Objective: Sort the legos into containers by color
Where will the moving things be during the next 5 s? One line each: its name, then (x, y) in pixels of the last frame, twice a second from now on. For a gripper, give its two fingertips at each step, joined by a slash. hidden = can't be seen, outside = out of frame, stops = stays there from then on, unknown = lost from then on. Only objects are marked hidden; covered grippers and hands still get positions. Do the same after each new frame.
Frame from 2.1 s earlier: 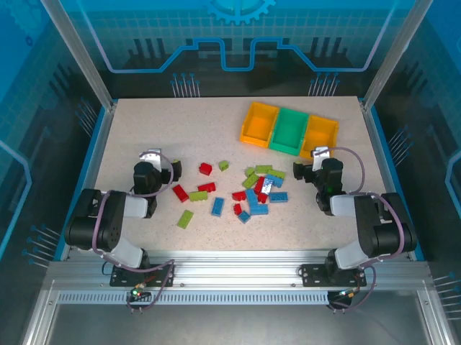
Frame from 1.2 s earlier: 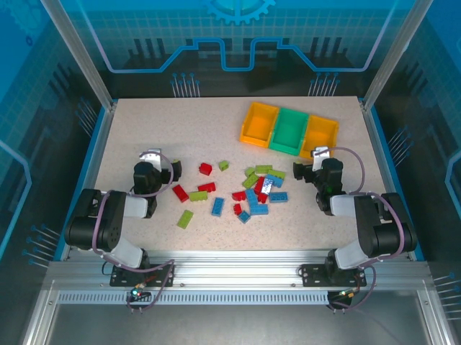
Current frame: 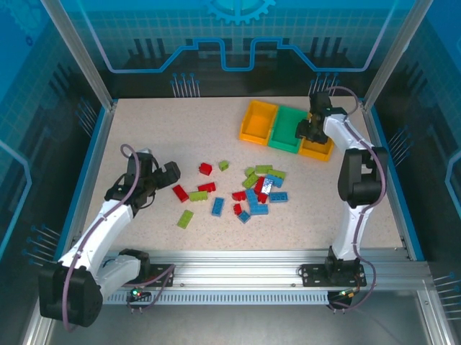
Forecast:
orange and green three-compartment bin: (287, 130) (286, 129) (287, 131) (279, 139) (273, 143) (271, 147) stops
long red brick: (180, 193) (180, 193) (180, 193) (180, 193) (180, 193) (180, 193) (181, 193) hidden hidden (240, 139) (240, 148)
robot's left gripper: (149, 179)/(173, 169) (150, 187)/(173, 176) (148, 188)/(172, 177) (158, 199)/(180, 187) (166, 207)/(187, 193) (174, 199)/(187, 190) (177, 195)/(184, 191) (179, 176)/(186, 172) (226, 133)/(234, 133) (236, 136)/(244, 135) (230, 141)/(245, 140)
robot's right gripper: (301, 136)/(314, 139) (293, 144)/(309, 146) (298, 145)/(303, 146) (291, 152)/(296, 153) (285, 156)/(290, 156) (281, 159)/(294, 160) (281, 162)/(301, 164) (286, 185)/(306, 187) (285, 189)/(305, 194) (285, 190)/(303, 195) (284, 197)/(297, 201)

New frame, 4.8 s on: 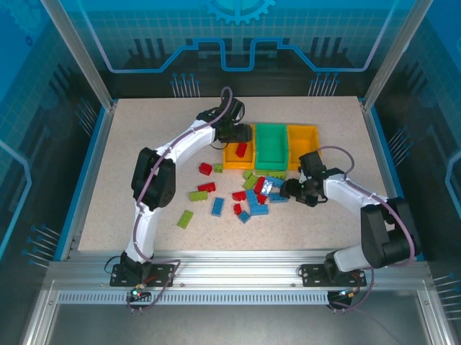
long red brick: (207, 188) (207, 188) (207, 188) (207, 188) (207, 188) (207, 188) (207, 188) (207, 188) (204, 189) (206, 184) (210, 177)
long blue brick: (278, 197) (277, 196) (277, 191) (278, 180) (279, 168) (274, 156) (271, 153) stops
robot's left gripper: (233, 138)/(247, 137) (222, 146)/(239, 144) (211, 159)/(228, 157) (208, 162)/(225, 160) (201, 171)/(219, 168) (195, 180)/(213, 177) (193, 187)/(212, 184) (198, 185)/(216, 181) (196, 190)/(214, 186) (201, 189)/(212, 187) (208, 183)/(213, 182)
robot's right gripper: (284, 194)/(299, 200) (283, 195)/(295, 199) (285, 190)/(288, 191) (294, 193)/(295, 193) (289, 168)/(289, 168) (280, 156)/(280, 156) (274, 150)/(281, 152) (271, 146)/(284, 151) (274, 151)/(289, 157) (278, 156)/(294, 162) (282, 160)/(297, 166)

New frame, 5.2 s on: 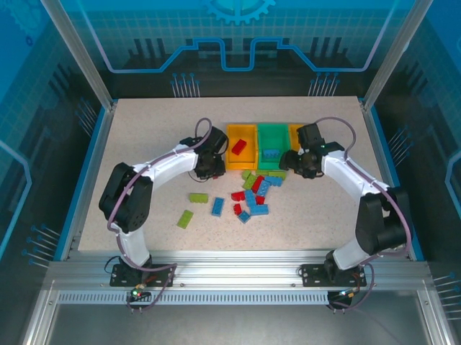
long red brick: (211, 175) hidden hidden (242, 157) stops
long blue brick: (263, 188) (263, 188) (263, 188) (264, 189) (267, 190) (269, 181) (271, 165) (272, 149) stops
robot's left gripper: (212, 174)/(218, 173) (237, 137)/(242, 136) (238, 146)/(248, 145) (229, 146)/(244, 144) (219, 157)/(235, 155) (214, 164)/(229, 162) (206, 176)/(222, 174) (204, 182)/(221, 179) (194, 173)/(212, 169) (195, 170)/(213, 164) (196, 174)/(211, 170)
robot's right gripper: (284, 165)/(300, 171) (282, 182)/(297, 188) (266, 185)/(280, 189) (267, 187)/(273, 189) (271, 187)/(271, 187) (274, 176)/(274, 176) (281, 147)/(281, 147) (275, 140)/(279, 141) (271, 138)/(287, 143) (275, 145)/(292, 149) (278, 145)/(295, 149)

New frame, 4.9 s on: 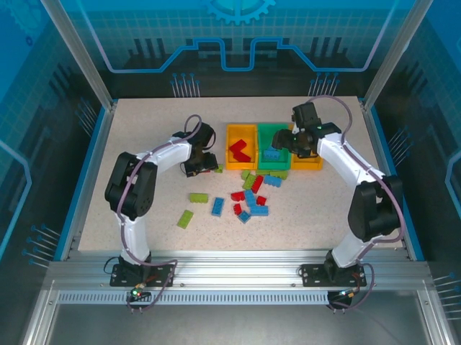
small red brick: (205, 167) (205, 167) (205, 165) hidden hidden (240, 149) stops
robot's left gripper: (196, 173)/(211, 169) (197, 169)/(209, 166) (199, 167)/(208, 164) (225, 135)/(235, 134) (233, 146)/(245, 145) (227, 146)/(246, 144) (217, 157)/(236, 155) (215, 158)/(235, 156) (214, 159)/(234, 157) (213, 160)/(233, 158) (209, 162)/(229, 160)
robot's right gripper: (277, 144)/(294, 149) (285, 150)/(303, 155) (293, 154)/(311, 160) (293, 172)/(311, 178) (283, 176)/(300, 181) (272, 182)/(288, 187) (268, 179)/(285, 184) (266, 178)/(283, 184) (265, 177)/(282, 182) (268, 179)/(285, 183) (271, 179)/(285, 182)

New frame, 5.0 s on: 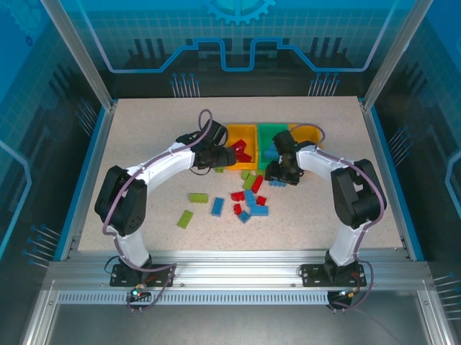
orange and green three-compartment bin: (273, 147) (273, 147) (273, 147) (273, 147) (273, 147) (273, 147) (273, 147) (273, 147) (269, 146) (263, 146) (259, 145)
long red brick: (242, 157) (242, 157) (242, 157) (242, 157) (242, 157) (242, 157) (242, 157) (242, 157) (239, 156) (232, 155) (229, 154)
long blue brick: (271, 155) (271, 155) (271, 155) (271, 155) (270, 157) (270, 158) (270, 158) (269, 158) (266, 158) (258, 157) (255, 156)
long blue brick: (273, 147) (273, 147) (273, 147) (273, 147) (273, 147) (273, 147) (273, 147) (273, 146) (269, 146) (263, 145) (260, 144)
long blue brick: (277, 182) (274, 162) (272, 152) (272, 150) (272, 152) (272, 153) (272, 153) (271, 153) (268, 153) (261, 151) (258, 151)
robot's left gripper: (210, 162)/(229, 160) (205, 166)/(225, 163) (194, 181)/(215, 178) (185, 195)/(207, 193) (188, 198)/(209, 195) (191, 200)/(207, 199) (197, 188)/(212, 186) (213, 161)/(228, 158) (241, 149)/(256, 147) (265, 142)/(279, 140) (279, 143)/(293, 139)
robot's right gripper: (270, 179)/(285, 182) (266, 156)/(281, 159) (267, 146)/(281, 150) (263, 145)/(280, 149) (264, 140)/(283, 145) (291, 143)/(310, 150) (313, 152)/(331, 159) (317, 153)/(327, 157) (307, 158)/(314, 160) (294, 155)/(309, 160) (302, 163)/(319, 169)

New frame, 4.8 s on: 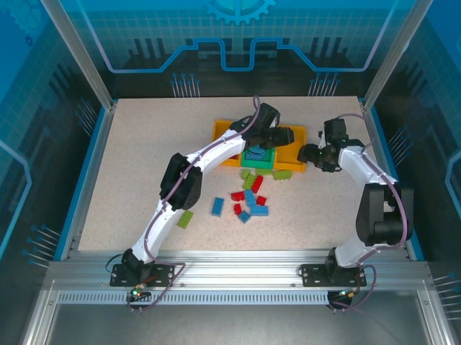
orange and green three-compartment bin: (259, 145) (259, 145) (259, 145) (259, 145) (259, 145) (259, 145) (259, 145) (263, 145) (269, 146) stops
long red brick: hidden hidden hidden (225, 143) (225, 143) (225, 143) (225, 143) (228, 144) (234, 145) stops
long red brick: (229, 154) (229, 154) (229, 154) (229, 154) (229, 154) (229, 154) (229, 154) (233, 155) (238, 156) stops
small red brick: hidden hidden hidden (226, 147) (226, 147) (226, 147) (226, 147) (230, 147) (235, 149) stops
long green brick: hidden (294, 152) hidden hidden hidden (294, 153) (294, 153) (299, 153) (305, 153) stops
long blue brick: (255, 156) (255, 156) (255, 156) (255, 156) (255, 156) (255, 156) (255, 156) (259, 156) (265, 158) stops
long blue brick: (260, 144) hidden hidden (260, 144) (260, 144) (260, 144) (260, 144) (263, 144) (269, 145) stops
long blue brick: (258, 151) (258, 151) (258, 151) (258, 151) (258, 151) (258, 151) (258, 151) (261, 151) (267, 152) stops
long green brick: (282, 175) (282, 175) hidden hidden hidden hidden (287, 151) (290, 153) (295, 155) stops
robot's left gripper: (278, 143)/(291, 140) (277, 144)/(297, 138) (255, 150)/(275, 142) (222, 162)/(242, 153) (214, 166)/(234, 157) (195, 173)/(216, 163) (186, 180)/(208, 170) (190, 174)/(212, 167) (193, 172)/(214, 165) (199, 167)/(211, 164) (199, 170)/(206, 168)
robot's right gripper: (302, 158)/(319, 164) (292, 173)/(310, 179) (274, 181)/(294, 183) (274, 175)/(293, 175) (278, 175)/(290, 174) (288, 144)/(301, 145) (283, 146)/(300, 148) (284, 147)/(303, 149) (294, 146)/(314, 149) (297, 139)/(317, 143) (307, 147)/(327, 152)

